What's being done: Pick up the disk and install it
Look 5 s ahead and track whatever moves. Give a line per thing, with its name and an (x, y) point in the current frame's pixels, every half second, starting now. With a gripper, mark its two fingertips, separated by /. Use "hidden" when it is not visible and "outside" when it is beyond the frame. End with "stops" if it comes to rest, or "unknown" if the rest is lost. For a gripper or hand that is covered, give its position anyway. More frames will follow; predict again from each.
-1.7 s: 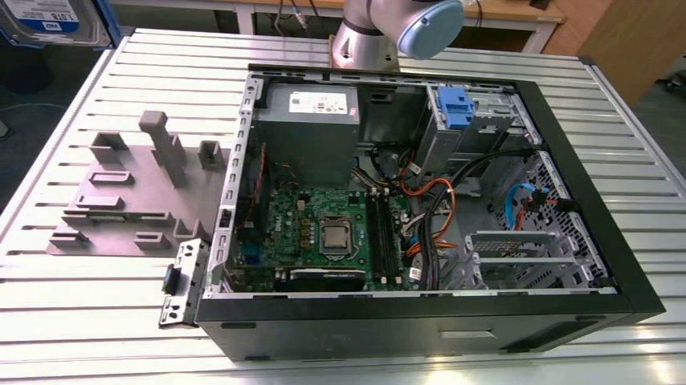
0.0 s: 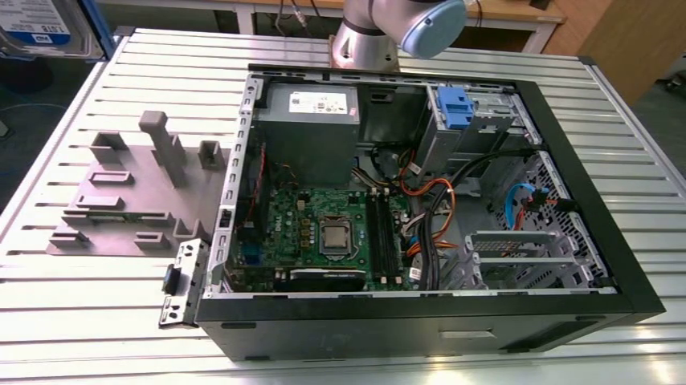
hard disk in blue caddy: (49, 21) (58, 22) (67, 23) (72, 24) (72, 24) (73, 24) (74, 24) (76, 24) (77, 24) (80, 24) (85, 24)

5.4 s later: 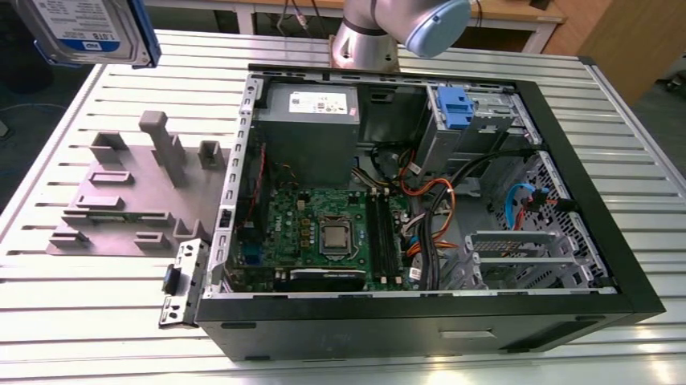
hard disk in blue caddy: (90, 25) (96, 25) (100, 25) (103, 25) (105, 25) (107, 25) (109, 26) (111, 27) (112, 27) (115, 28) (120, 28)

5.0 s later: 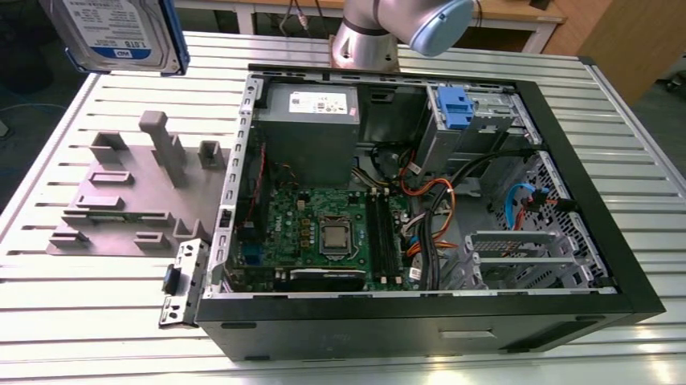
hard disk in blue caddy: (120, 28) (126, 29) (132, 29) (137, 29) (139, 29) (140, 29) (142, 29) (145, 29) (148, 29) (156, 29) (165, 29)

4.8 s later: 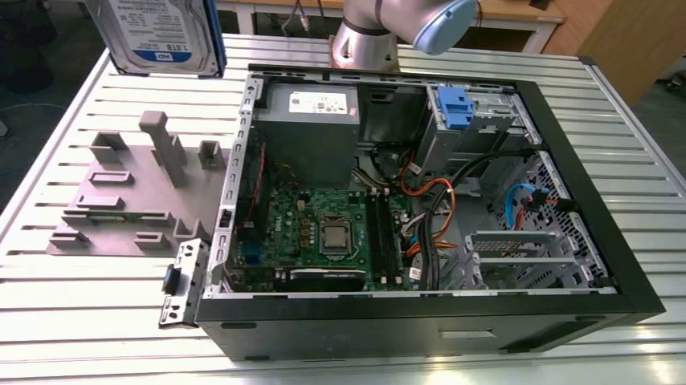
hard disk in blue caddy: (162, 29) (169, 30) (170, 31) (171, 32) (173, 32) (174, 33) (179, 33) (187, 34) (200, 35) (217, 35) (232, 35)

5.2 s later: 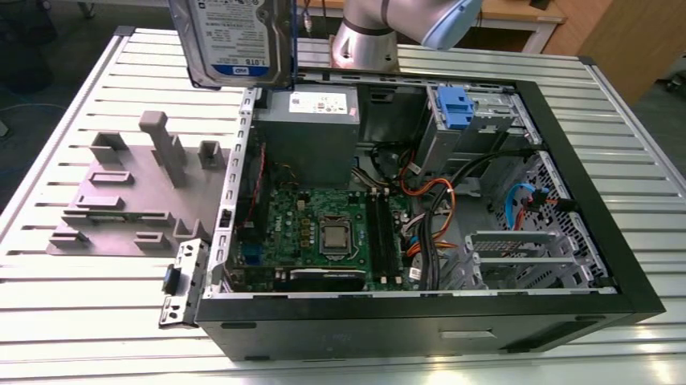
hard disk in blue caddy: (238, 35) (243, 37) (255, 38) (276, 40) (293, 42) (309, 45) (327, 48) (344, 51) (355, 52) (366, 53) (377, 55)
gripper: outside outside outside outside outside/(268, 0) outside/(273, 8) outside/(293, 14) (318, 3)/(318, 19) (343, 9)/(344, 25) (354, 10)/(356, 26) (357, 10)/(359, 27)

